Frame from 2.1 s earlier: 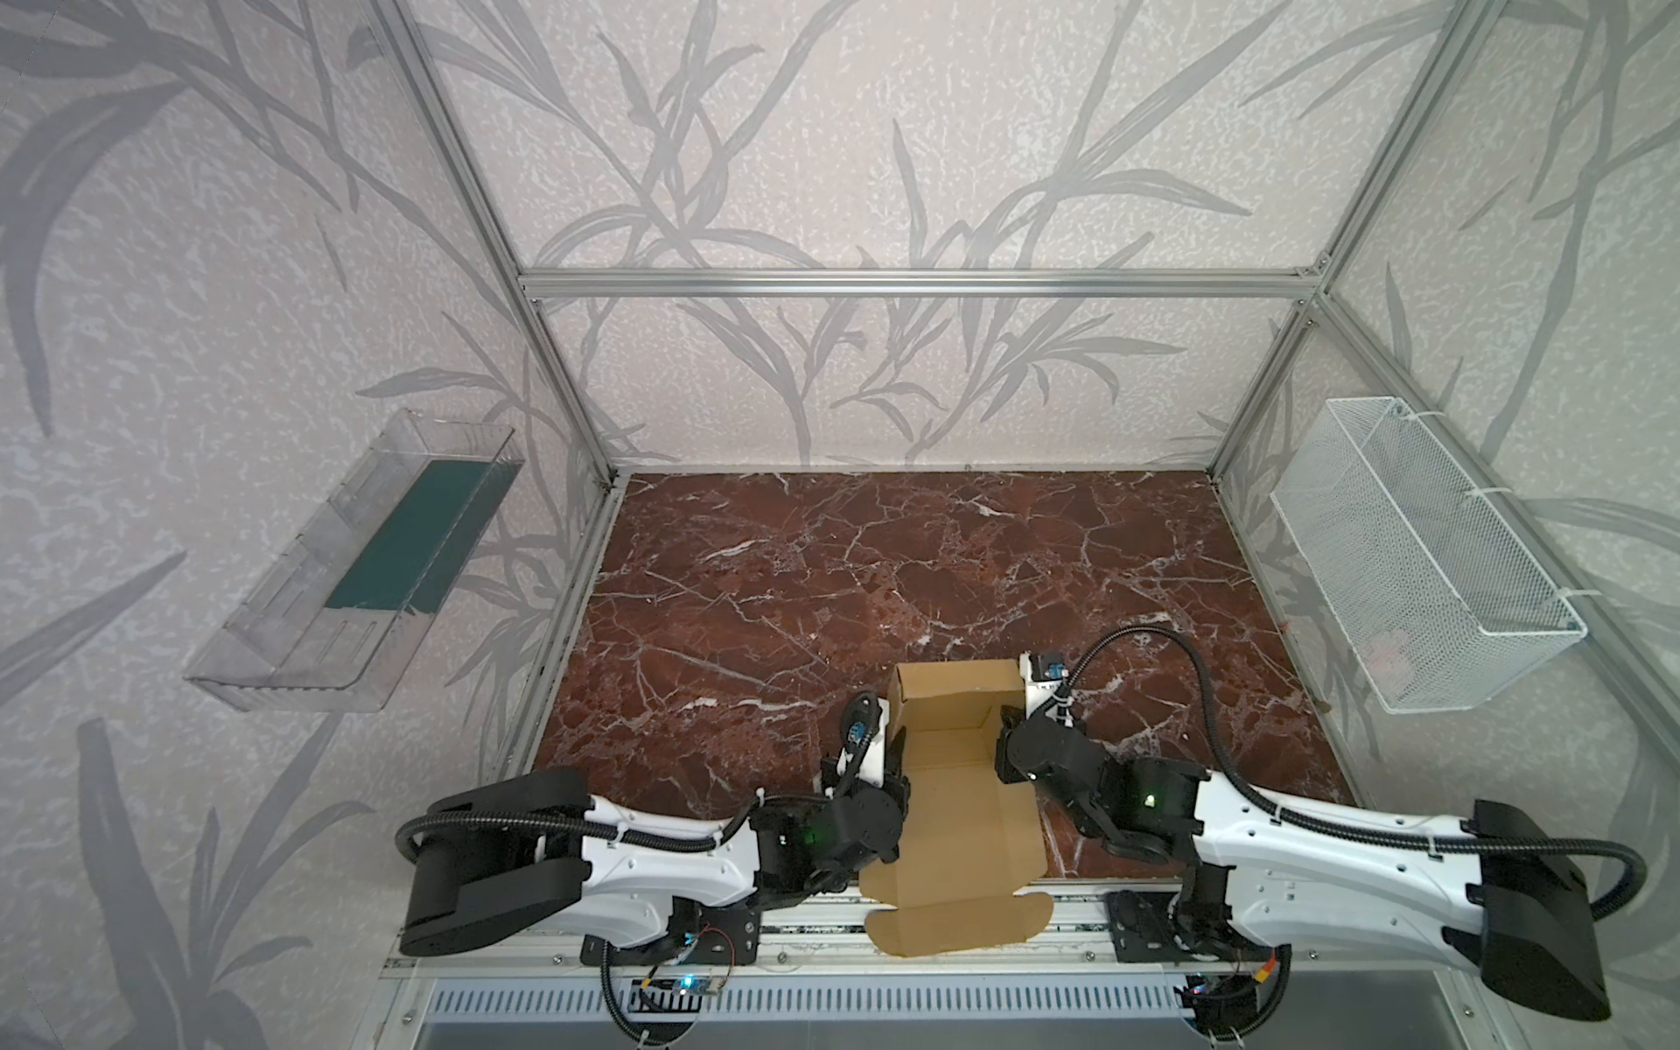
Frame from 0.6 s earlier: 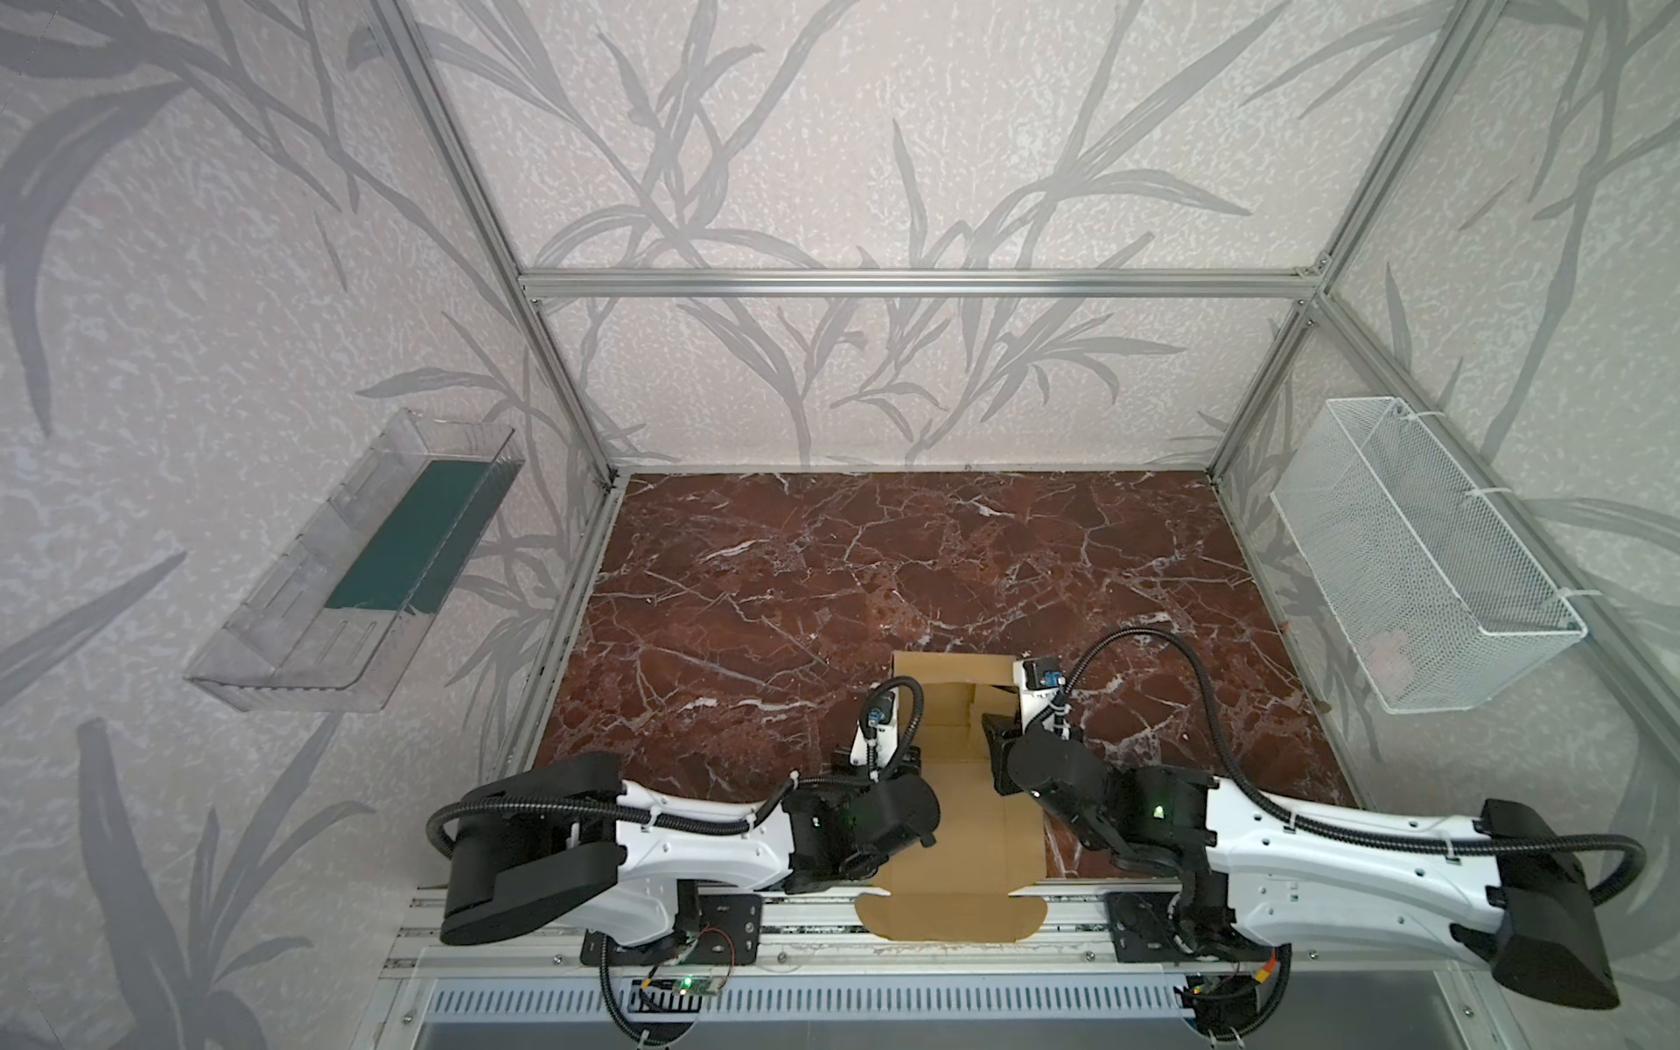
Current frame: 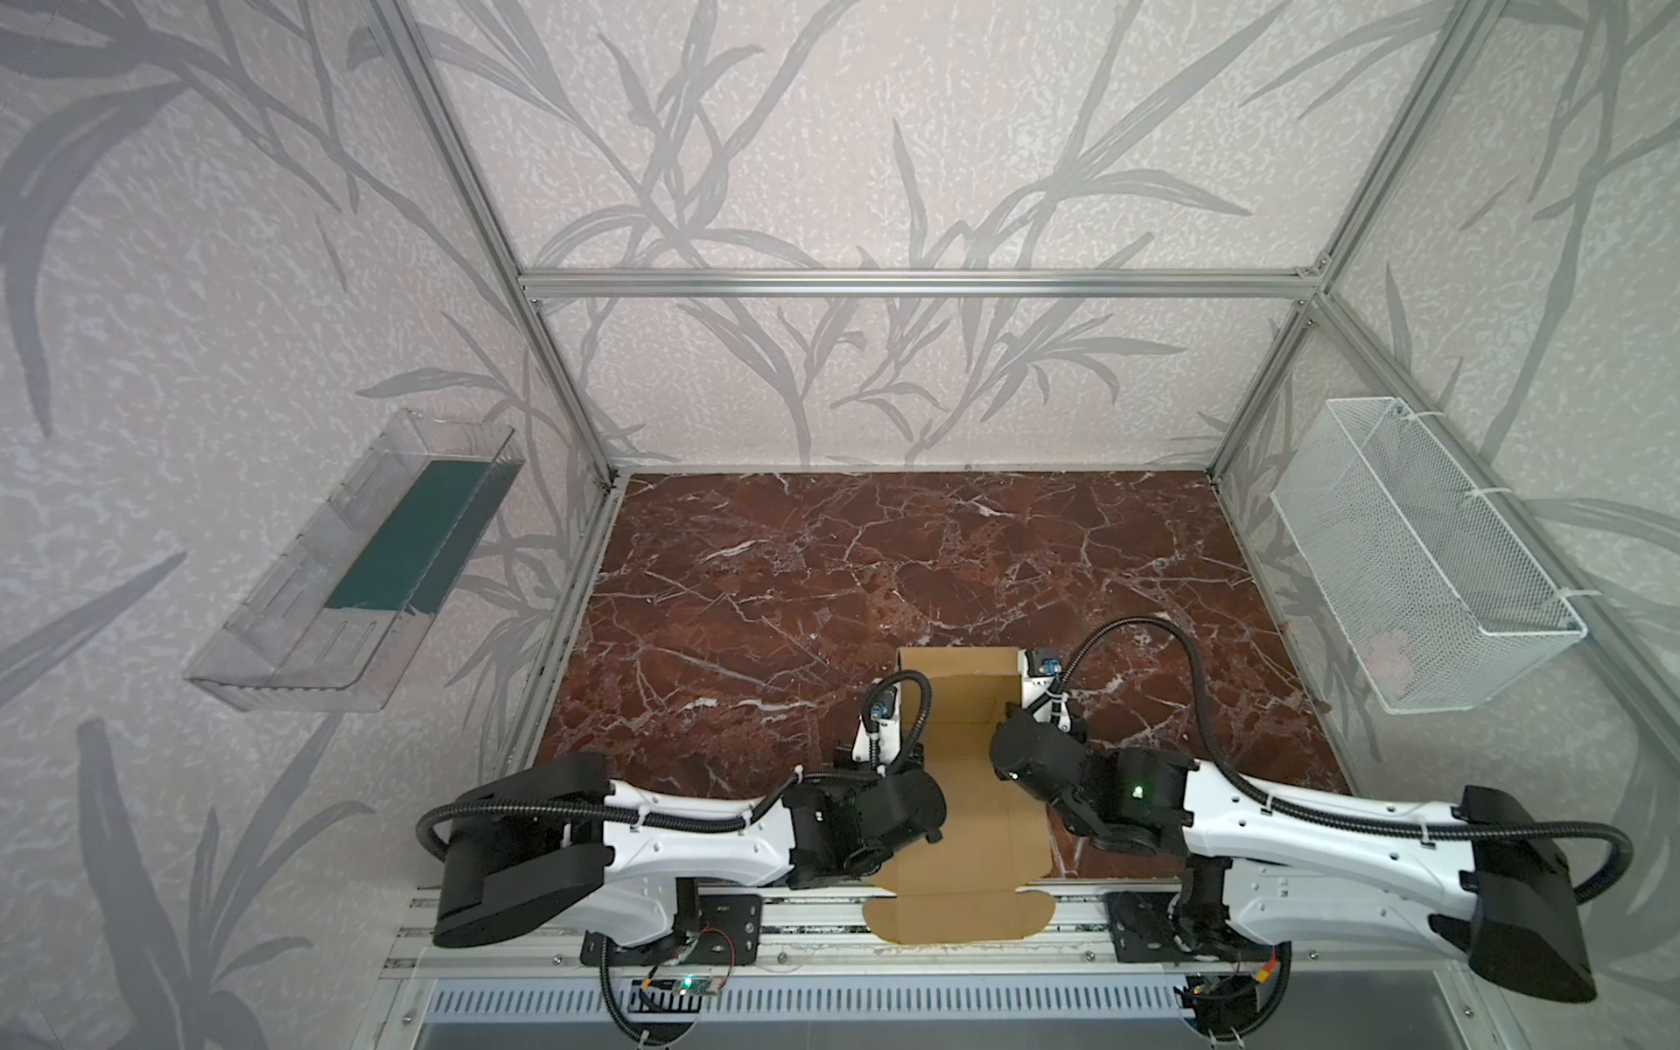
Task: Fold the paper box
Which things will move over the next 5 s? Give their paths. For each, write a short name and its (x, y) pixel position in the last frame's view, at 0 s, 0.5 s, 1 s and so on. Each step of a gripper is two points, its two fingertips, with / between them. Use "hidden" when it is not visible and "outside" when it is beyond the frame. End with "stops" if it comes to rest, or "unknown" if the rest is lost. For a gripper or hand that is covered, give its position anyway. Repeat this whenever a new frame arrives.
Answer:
brown cardboard box: (961, 795) (975, 793) (979, 795) (991, 790) (1003, 784) (1018, 770) stops
robot's left gripper: (899, 717)/(899, 717) (908, 716)/(909, 716) (914, 716)/(914, 716) (921, 712)/(921, 712) (933, 708)/(933, 708) (946, 692)/(946, 692) stops
robot's right gripper: (1004, 709)/(1005, 709) (1015, 705)/(1016, 705) (1007, 704)/(1023, 706) (1028, 696)/(1028, 696) (1039, 687)/(1040, 687) (1055, 663)/(1056, 663) (1059, 648)/(1060, 648) (1054, 652)/(1055, 652) (1045, 658)/(1051, 658) (1034, 663)/(1057, 664) (1032, 677)/(1072, 677)

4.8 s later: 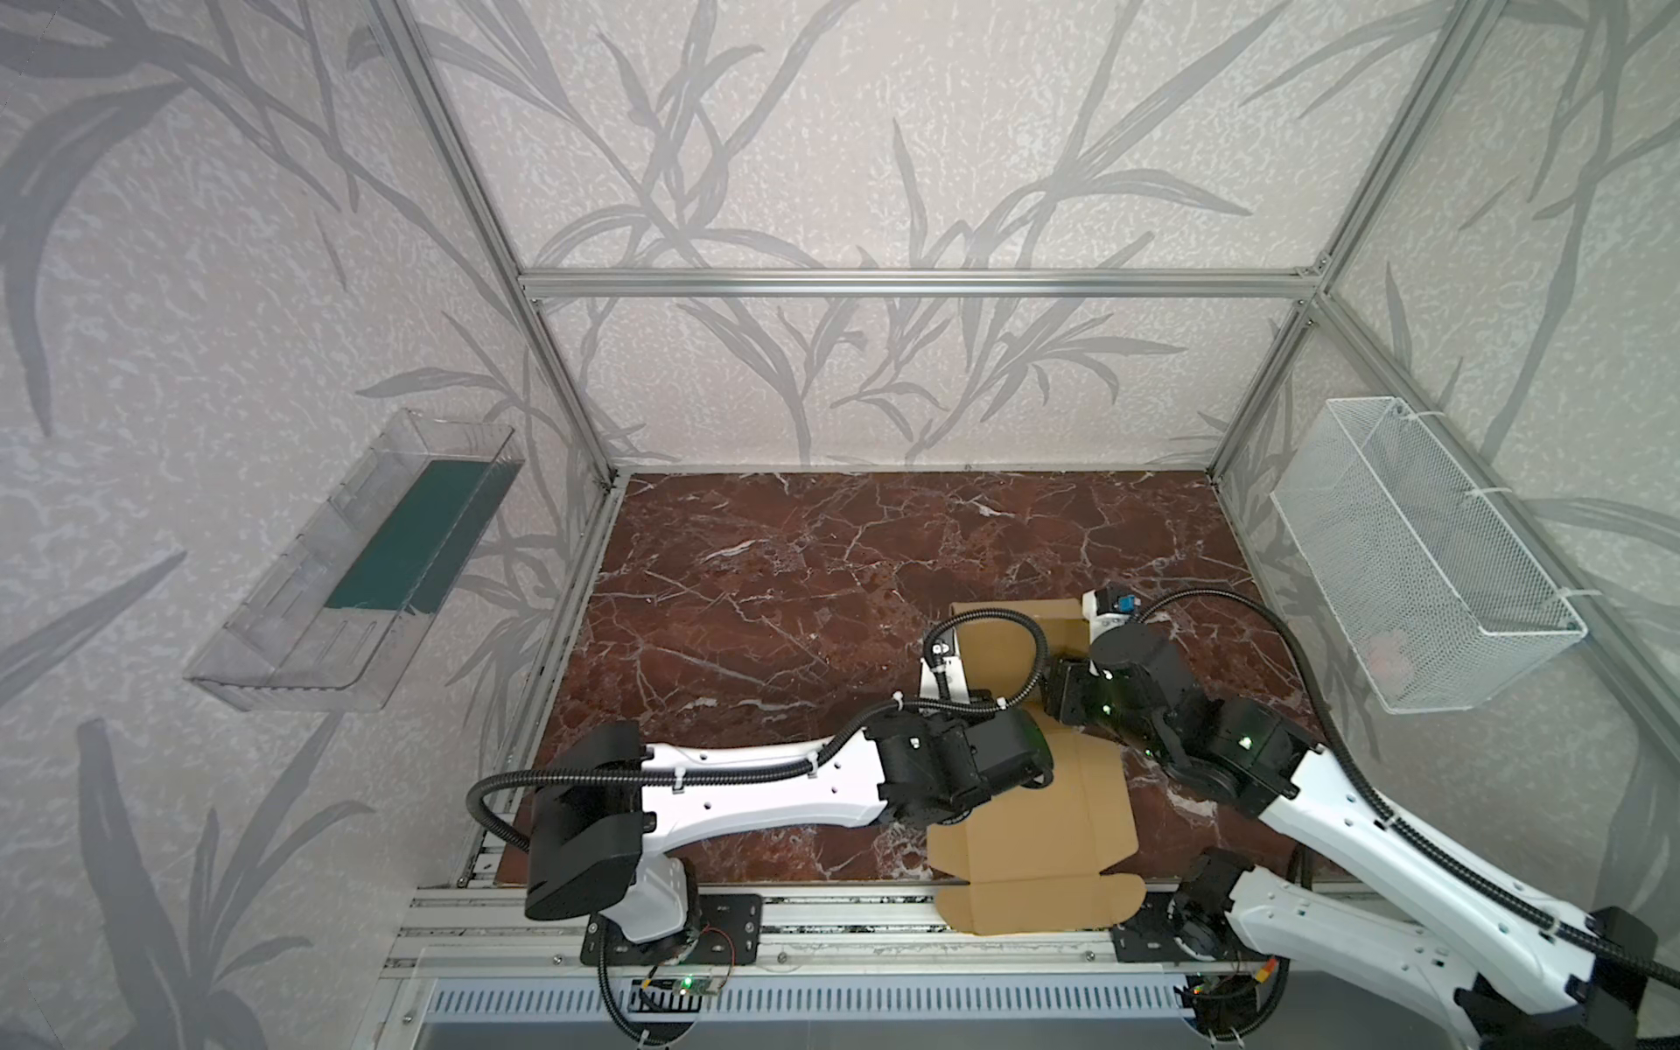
brown cardboard box: (1026, 769) (1026, 753) (987, 791) (979, 826) (983, 832) (964, 831) (945, 829) (935, 829) (927, 829) (948, 822) (895, 853)
robot's left gripper: (953, 687)/(953, 687) (949, 678)/(949, 678) (921, 701)/(921, 701) (939, 712)/(940, 713) (953, 719)/(953, 719) (954, 719)/(954, 719) (943, 714)/(943, 715) (928, 714)/(928, 714) (923, 714)/(923, 714) (902, 718)/(902, 718) (849, 765)/(849, 765)
robot's right gripper: (1031, 666)/(1067, 668) (1043, 688)/(1086, 687) (1109, 650)/(1174, 651) (1070, 656)/(1117, 668) (1017, 691)/(1042, 706) (997, 709)/(1018, 726) (988, 716)/(1003, 733) (984, 717)/(997, 733) (977, 726)/(991, 740) (1043, 700)/(1070, 710) (1071, 705)/(1114, 708)

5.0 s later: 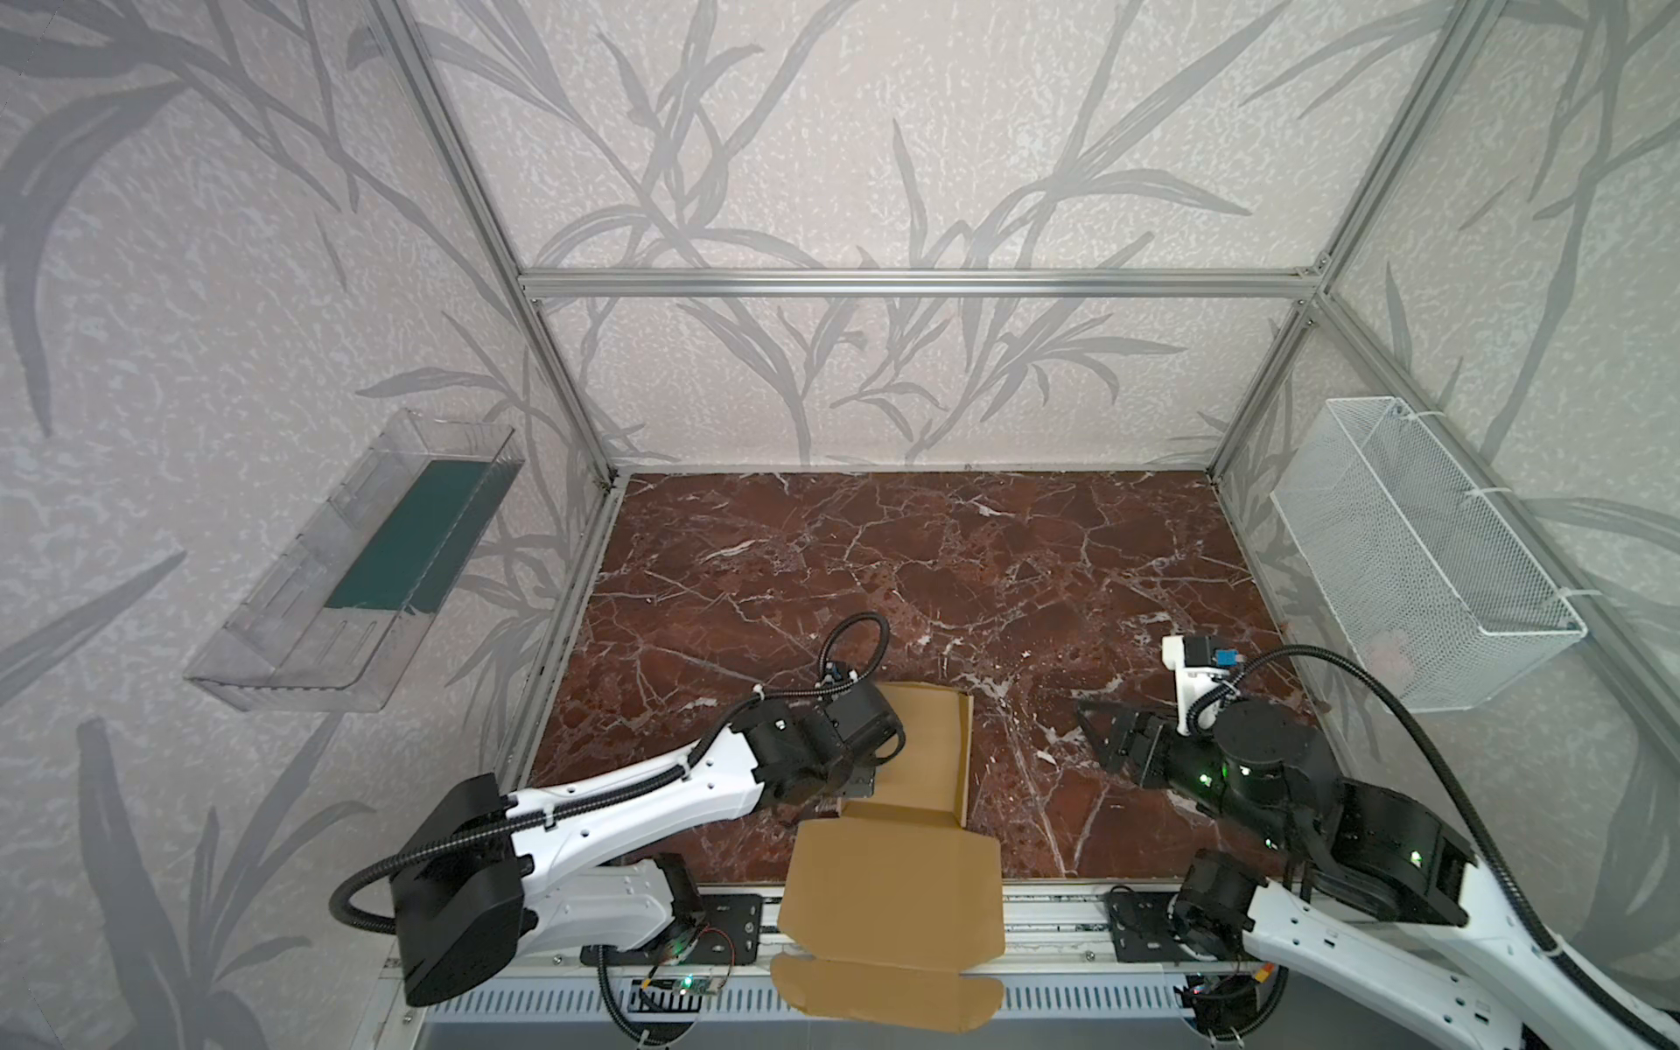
brown cardboard box: (895, 853) (892, 843) (891, 818) (885, 814) (885, 814) (885, 814) (886, 812) (885, 793) (880, 756) (921, 663) (935, 601)
robot's left gripper: (849, 765)/(849, 765) (843, 781)/(843, 781) (844, 757)/(862, 762) (776, 646)/(849, 651) (712, 701)/(792, 694) (687, 712)/(768, 703) (680, 719)/(761, 710) (679, 720)/(761, 711) (677, 717)/(759, 709) (689, 704)/(770, 698) (722, 721)/(798, 717)
robot's right gripper: (1071, 705)/(1114, 708) (1052, 723)/(1096, 723) (1035, 741)/(1079, 739) (993, 773)/(1030, 757) (977, 891)/(971, 814) (911, 942)/(906, 868) (889, 952)/(885, 910) (891, 914)/(891, 906) (912, 784)/(912, 784) (994, 633)/(995, 633) (981, 606)/(981, 606)

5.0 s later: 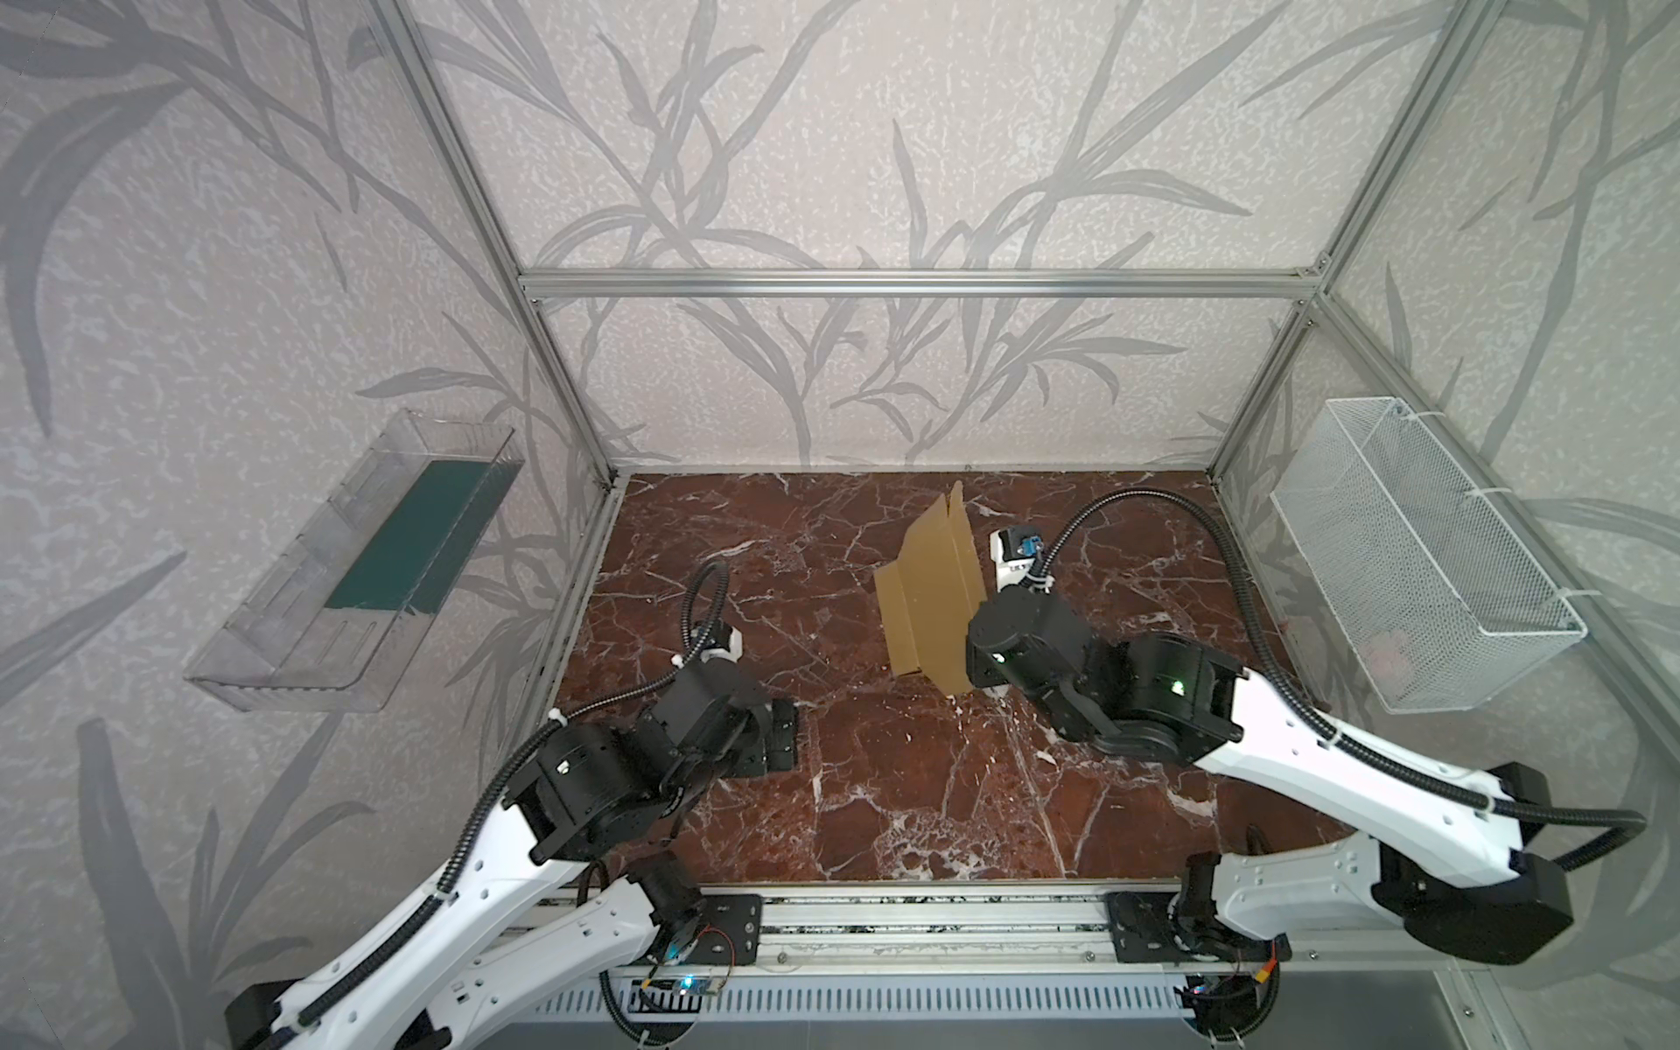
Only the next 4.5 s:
brown cardboard box: (935, 601) (984, 619) (990, 630) (1008, 627) (1000, 625) (992, 625) (967, 626) (946, 628) stops
robot's left gripper: (722, 721)/(798, 717) (730, 744)/(802, 739) (732, 760)/(803, 750) (741, 770)/(809, 755) (751, 781)/(817, 765) (751, 783)/(817, 765) (723, 782)/(789, 751) (729, 788)/(794, 752) (770, 792)/(833, 761) (812, 769)/(871, 733)
robot's right gripper: (981, 606)/(981, 606) (957, 622)/(957, 622) (959, 597)/(1000, 597) (1085, 608)/(1123, 621) (1096, 625)/(1131, 644) (1066, 667)/(1096, 688) (984, 701)/(1015, 715) (925, 694)/(961, 697) (917, 594)/(954, 596) (905, 558)/(943, 558)

